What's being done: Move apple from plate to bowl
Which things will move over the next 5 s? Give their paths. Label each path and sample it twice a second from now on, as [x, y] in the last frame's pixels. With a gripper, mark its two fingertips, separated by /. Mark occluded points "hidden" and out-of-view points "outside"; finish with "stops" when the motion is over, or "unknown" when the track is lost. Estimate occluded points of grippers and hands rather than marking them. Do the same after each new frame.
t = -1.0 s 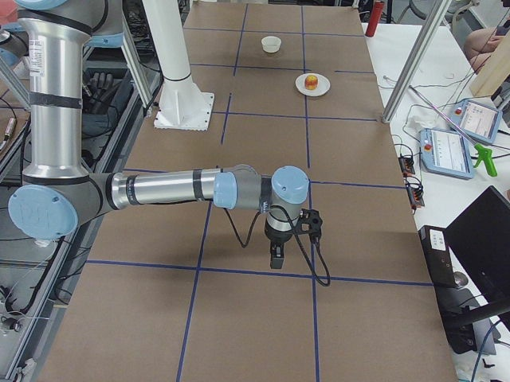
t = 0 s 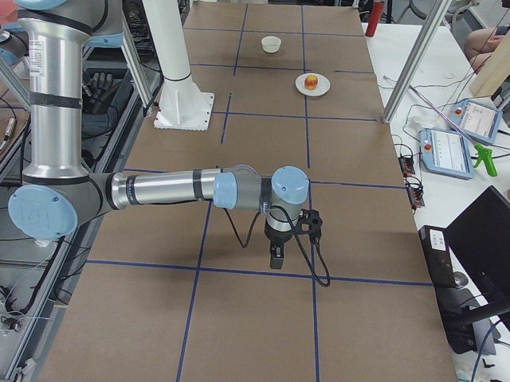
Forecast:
red-yellow apple: [311, 82] [311, 82] [311, 82] [311, 82] [311, 82] [311, 78] [310, 68] [310, 58] [294, 42] [276, 32] [271, 32]
right gripper: outside outside [304, 41]/[299, 35] [310, 62]/[305, 55] [315, 78]/[309, 71] [317, 82]/[311, 76] [316, 73]/[310, 67] [314, 63]/[309, 57] [296, 47]/[293, 41] [277, 37]/[276, 31] [272, 37]/[270, 31]

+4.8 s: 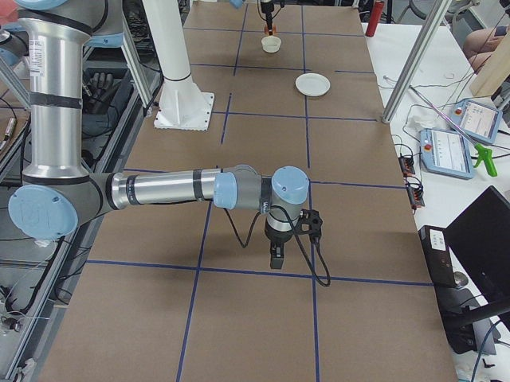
red-yellow apple: [270, 30] [272, 34] [273, 37] [273, 40] stops
right gripper: [270, 35]/[269, 29] [273, 39]/[272, 33] [275, 35]/[273, 29] [275, 28]/[273, 22] [276, 20]/[274, 14] outside outside outside outside outside outside

